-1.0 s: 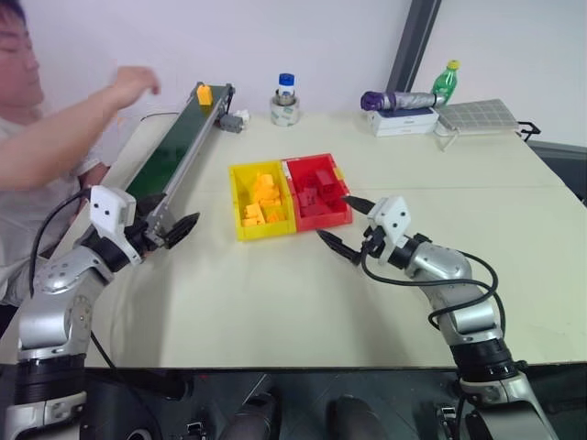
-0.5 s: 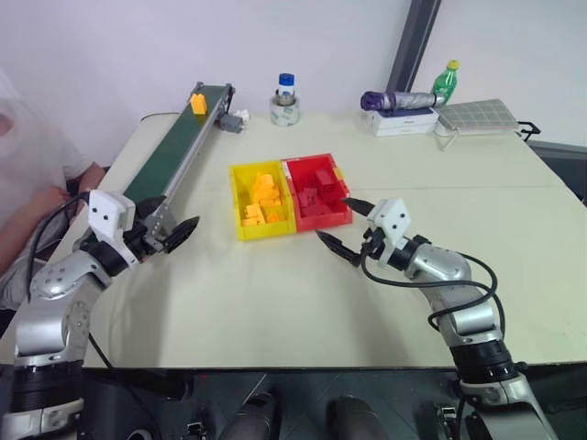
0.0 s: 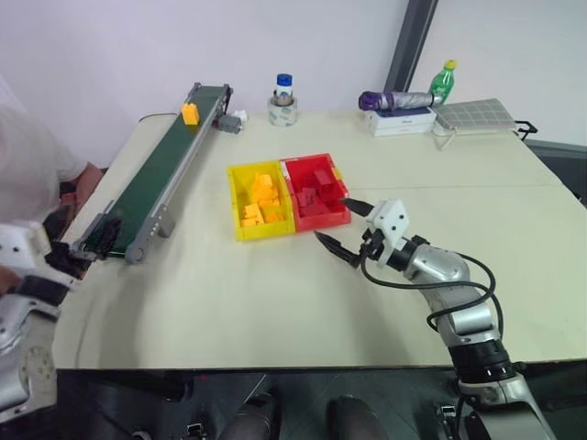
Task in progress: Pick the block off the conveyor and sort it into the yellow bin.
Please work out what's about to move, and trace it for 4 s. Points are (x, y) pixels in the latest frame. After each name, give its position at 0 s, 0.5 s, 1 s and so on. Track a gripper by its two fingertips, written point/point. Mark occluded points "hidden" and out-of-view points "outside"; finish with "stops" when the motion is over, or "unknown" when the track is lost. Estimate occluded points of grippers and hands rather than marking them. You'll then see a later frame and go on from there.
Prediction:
yellow toy block: (190, 114) (182, 125) (173, 137) (166, 148) (154, 164) (140, 180) (140, 181) (249, 169) (256, 214)
left gripper: (68, 212)/(120, 219) (55, 223)/(105, 226) (63, 226)/(112, 227) (69, 229)/(116, 227) (91, 197)/(131, 200) (120, 179)/(151, 181) (131, 173)/(150, 176) (240, 160)/(260, 162) (243, 154)/(277, 162)

